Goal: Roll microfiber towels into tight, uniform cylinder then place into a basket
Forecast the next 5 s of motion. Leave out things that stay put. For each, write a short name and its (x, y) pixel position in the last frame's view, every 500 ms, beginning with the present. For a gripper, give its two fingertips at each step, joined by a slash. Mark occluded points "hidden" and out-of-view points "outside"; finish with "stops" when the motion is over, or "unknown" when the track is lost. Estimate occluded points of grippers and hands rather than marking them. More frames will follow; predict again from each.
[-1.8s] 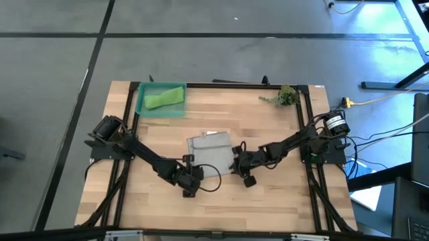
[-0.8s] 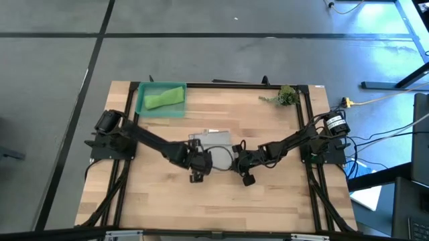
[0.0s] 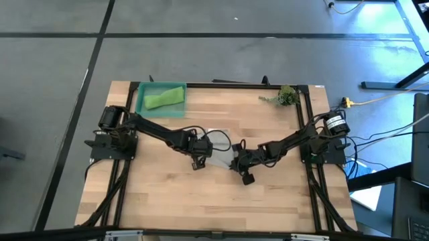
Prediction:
gray microfiber towel: (213, 149) (212, 148) (210, 149) (208, 159) (206, 160) stops
robot's left gripper: (200, 150)/(200, 150) (199, 152)/(199, 152) (199, 157)/(199, 157) (195, 170)/(195, 170) (193, 175)/(193, 175) (187, 171)/(187, 171) (187, 165)/(187, 165) (188, 162)/(189, 163) (188, 160)/(190, 164) (190, 157)/(191, 162) (189, 161)/(191, 166)
robot's right gripper: (232, 169)/(232, 169) (230, 164)/(230, 164) (229, 160)/(229, 159) (225, 170)/(225, 169) (218, 170)/(218, 170) (216, 160)/(216, 160) (219, 158)/(219, 158) (219, 158)/(219, 156) (217, 157)/(217, 151) (217, 151)/(217, 145) (221, 172)/(218, 165)

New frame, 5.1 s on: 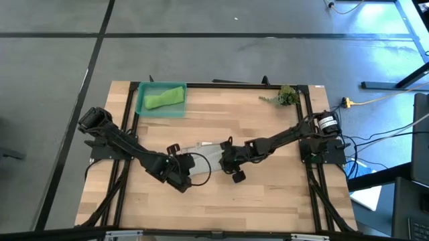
gray microfiber towel: (204, 159) (205, 159) (206, 157) (207, 155) (208, 153) (211, 144) (212, 140) (214, 141) (215, 149) (214, 163) (217, 164)
robot's left gripper: (189, 162)/(191, 166) (190, 163)/(192, 167) (191, 162)/(192, 167) (192, 159)/(193, 164) (190, 162)/(191, 166) (191, 161)/(191, 166) (198, 150)/(198, 154) (202, 139)/(202, 143) (197, 141)/(197, 146) (194, 151)/(194, 156) (199, 172)/(199, 177)
robot's right gripper: (222, 169)/(219, 163) (224, 168)/(222, 161) (224, 162)/(224, 162) (225, 166)/(225, 165) (222, 158)/(222, 157) (223, 145)/(223, 144) (223, 144)/(223, 144) (223, 146)/(223, 146) (226, 154)/(226, 154) (229, 171)/(229, 171) (227, 170)/(227, 170)

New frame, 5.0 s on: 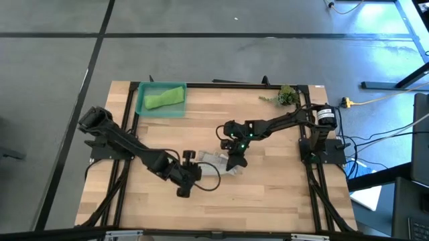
gray microfiber towel: (217, 164) (218, 164) (218, 162) (219, 160) (219, 158) (219, 158) (219, 157) (219, 156) (217, 153) (216, 151) (216, 150)
robot's left gripper: (199, 172)/(199, 177) (198, 172)/(198, 177) (198, 168)/(198, 172) (198, 167)/(198, 167) (200, 163)/(200, 163) (200, 165)/(200, 165) (203, 153)/(203, 153) stops
robot's right gripper: (227, 170)/(227, 170) (227, 170)/(227, 170) (227, 170)/(227, 170) (228, 169)/(228, 168) (229, 166)/(229, 165) (231, 166)/(231, 165) (231, 167)/(231, 167) (231, 168)/(231, 167) (229, 158)/(229, 158) (228, 148)/(228, 147) (228, 145)/(229, 142)

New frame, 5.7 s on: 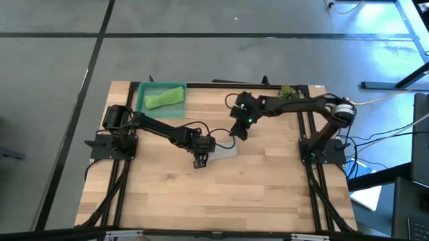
robot's left gripper: (202, 153)/(202, 153) (202, 152)/(202, 152) (202, 152)/(202, 152) (197, 147)/(197, 147) (197, 145)/(198, 149) (196, 141)/(197, 146) (202, 150)/(202, 154) (197, 155)/(198, 159) (197, 154)/(198, 159) (198, 152)/(199, 157) (200, 148)/(203, 158)
robot's right gripper: (230, 137)/(231, 132) (228, 156)/(226, 150) (226, 155)/(225, 149) (225, 155)/(224, 149) stops

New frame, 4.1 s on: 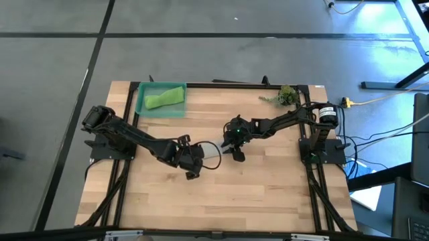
gray microfiber towel: (212, 149) (212, 148) (212, 147) (212, 147) (211, 147) (210, 147) (210, 147) (210, 148) (210, 149) (211, 149) (209, 140)
robot's left gripper: (197, 154)/(198, 158) (198, 152)/(199, 156) (200, 146)/(203, 159) (202, 141)/(206, 158) (204, 141)/(207, 157) (204, 142)/(206, 157) (205, 141)/(206, 157) (205, 147)/(206, 156) (205, 153)/(205, 155) (205, 153)/(205, 155) (202, 145)/(202, 147)
robot's right gripper: (223, 153)/(222, 147) (223, 153)/(222, 147) (223, 153)/(222, 147) (222, 153)/(221, 146) (222, 153)/(220, 146) (222, 153)/(220, 146) (221, 153)/(220, 146) (221, 153)/(220, 146) (221, 153)/(220, 146) (220, 155)/(218, 149) (232, 146)/(230, 139)

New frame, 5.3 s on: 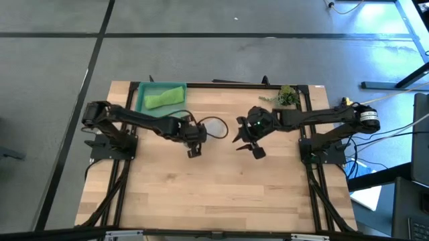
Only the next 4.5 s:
gray microfiber towel: (206, 130) (191, 107) (172, 100) (166, 103) stops
robot's left gripper: (199, 137)/(200, 139) (183, 114)/(184, 116) (167, 101)/(167, 103) (164, 106)/(165, 108) (162, 106)/(162, 108) (162, 102)/(161, 104) (159, 105)/(159, 107) stops
robot's right gripper: (236, 150)/(233, 143) (237, 151)/(234, 144) (237, 151)/(234, 144) (237, 151)/(233, 143) (236, 150)/(232, 143) (235, 151)/(231, 144) (229, 137)/(228, 129) stops

